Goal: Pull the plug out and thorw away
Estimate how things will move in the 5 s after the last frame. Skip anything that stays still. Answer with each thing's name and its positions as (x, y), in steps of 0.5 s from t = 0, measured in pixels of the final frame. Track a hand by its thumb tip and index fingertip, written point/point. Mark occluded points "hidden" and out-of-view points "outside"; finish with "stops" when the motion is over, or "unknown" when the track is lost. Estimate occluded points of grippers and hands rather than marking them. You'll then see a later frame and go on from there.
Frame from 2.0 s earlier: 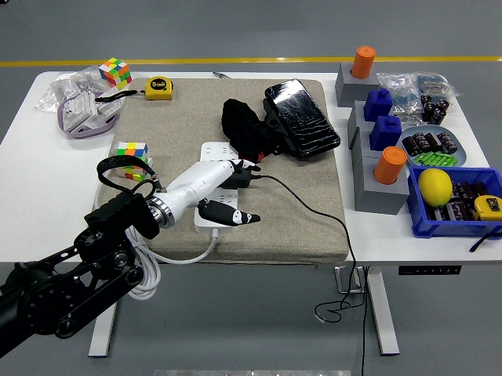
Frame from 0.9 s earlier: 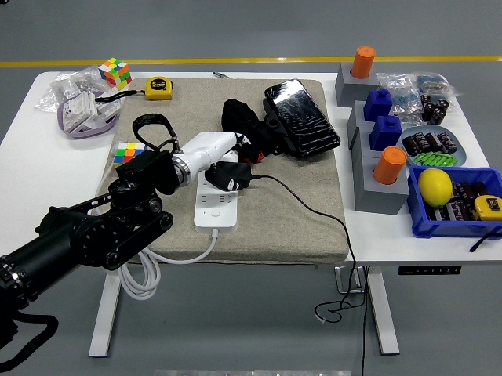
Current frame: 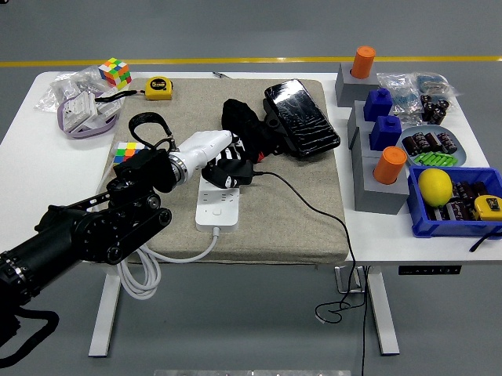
black power adapter plug: (236, 172) (258, 162) (277, 186) (288, 203) (293, 206) stops
white and black robot hand: (236, 183)/(244, 152) (257, 174)/(265, 140) (278, 198)/(285, 165) (280, 210)/(295, 179) (296, 207)/(300, 150) (280, 198)/(274, 143) (241, 222)/(251, 192) (219, 218)/(230, 206) (209, 218)/(220, 208) (207, 219)/(218, 210) (213, 207)/(223, 193)

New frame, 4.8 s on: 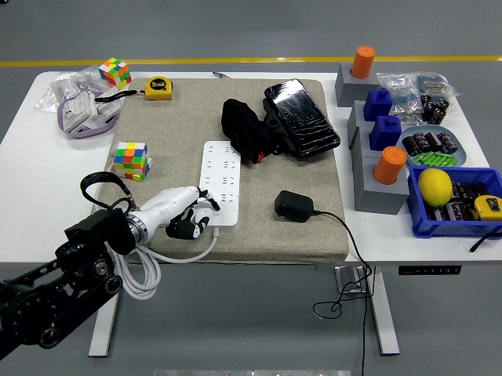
white and black robot hand: (207, 219)/(218, 209) (219, 194)/(228, 175) (224, 209)/(211, 150) (209, 174)/(187, 140) (200, 179)/(175, 128) (195, 180)/(171, 129) (195, 180)/(171, 131) (195, 180)/(172, 132) (195, 181)/(173, 133) (196, 183)/(175, 136) (197, 183)/(176, 137)

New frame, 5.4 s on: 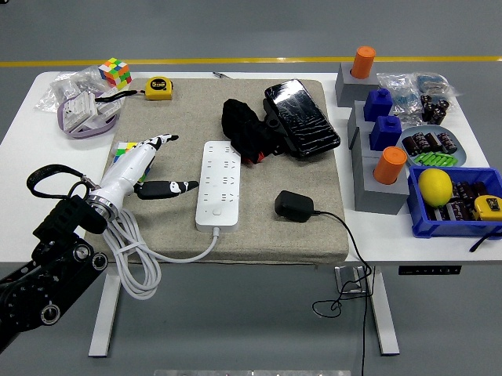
robot's left hand: (177, 157) (176, 158) (176, 158) (176, 158) (175, 158) (176, 159) (176, 157) (177, 158) (177, 159) (178, 164) (180, 166)

